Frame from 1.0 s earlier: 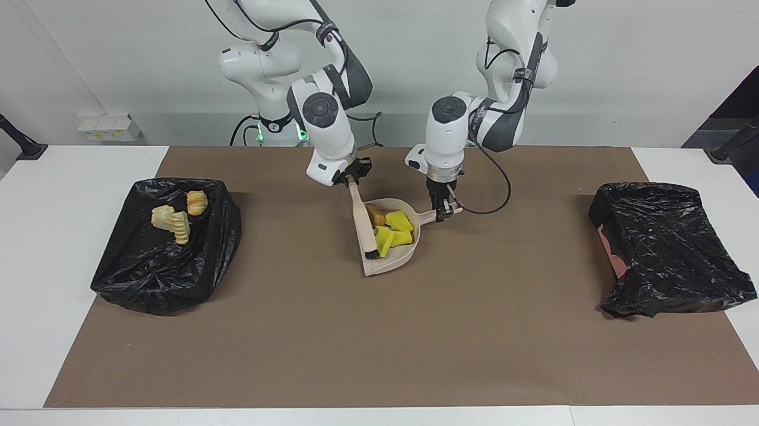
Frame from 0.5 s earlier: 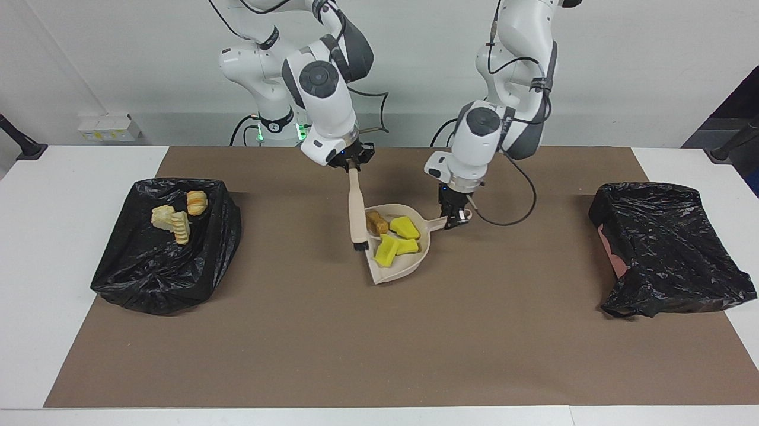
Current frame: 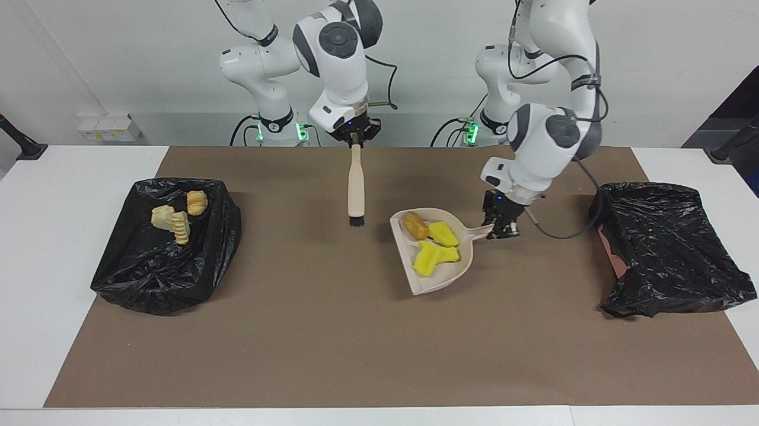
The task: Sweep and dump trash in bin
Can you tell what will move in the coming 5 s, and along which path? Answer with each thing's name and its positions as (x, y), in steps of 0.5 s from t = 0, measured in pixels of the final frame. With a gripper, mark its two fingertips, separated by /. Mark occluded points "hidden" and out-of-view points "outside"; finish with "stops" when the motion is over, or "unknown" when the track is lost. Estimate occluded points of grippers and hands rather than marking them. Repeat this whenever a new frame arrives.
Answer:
beige hand brush: (356, 182) (397, 174) (396, 180) stops
beige dustpan: (435, 248) (489, 248) (571, 239) (639, 230) (665, 227) (684, 226) (713, 214) (720, 200) (697, 196) (636, 211) (563, 224)
brown bread piece: (415, 225) (465, 222) (544, 216) (610, 209) (632, 211) (632, 220) (631, 223) (631, 224) (631, 224) hidden (631, 224)
yellow sponge piece: (442, 233) (495, 230) (575, 222) (641, 213) (669, 211) (685, 210) (697, 203) (673, 204) (657, 206) hidden (657, 206)
yellow sponge piece: (427, 258) (485, 258) (571, 250) (639, 241) (662, 240) (675, 241) (704, 234) (695, 237) (680, 242) (667, 243) (662, 242)
yellow and green sponge piece: (447, 254) (506, 251) (588, 243) (656, 233) (684, 232) (699, 231) (727, 219) (694, 222) (668, 227) hidden (663, 228)
robot's left gripper: (508, 229)/(514, 239) (568, 220)/(576, 230) (634, 212)/(644, 221) (691, 202)/(700, 211) (740, 197)/(748, 207) outside outside outside (740, 144)/(752, 154) (659, 158)/(672, 165) (582, 166)/(595, 171)
robot's right gripper: (369, 137)/(377, 137) (391, 152)/(399, 152) (387, 155)/(396, 155) (380, 156)/(403, 154) (366, 176)/(397, 175) (323, 201)/(357, 200) (262, 214)/(300, 216) (190, 187)/(233, 189) (162, 147)/(206, 149) stops

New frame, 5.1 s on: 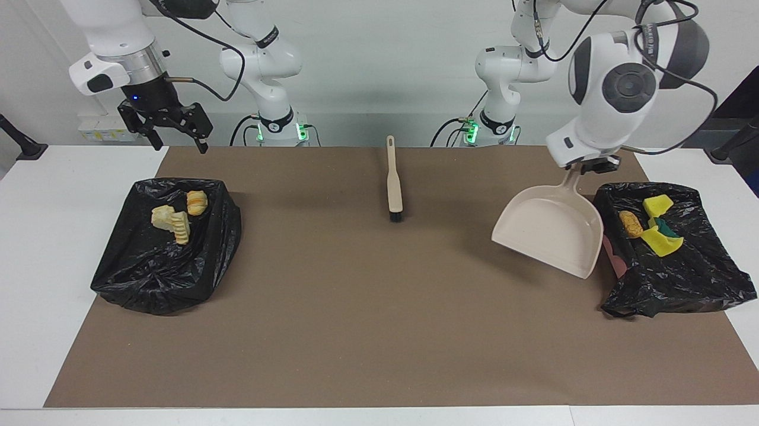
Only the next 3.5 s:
beige dustpan: (551, 226) (522, 229) (477, 246) (418, 278) (400, 285) stops
robot's left gripper: (571, 167)/(584, 171) (495, 175)/(508, 177) (449, 194)/(462, 196) (405, 229)/(416, 230) (386, 233)/(410, 233) (449, 241)/(483, 237) (518, 241)/(553, 238) (566, 206)/(604, 208)

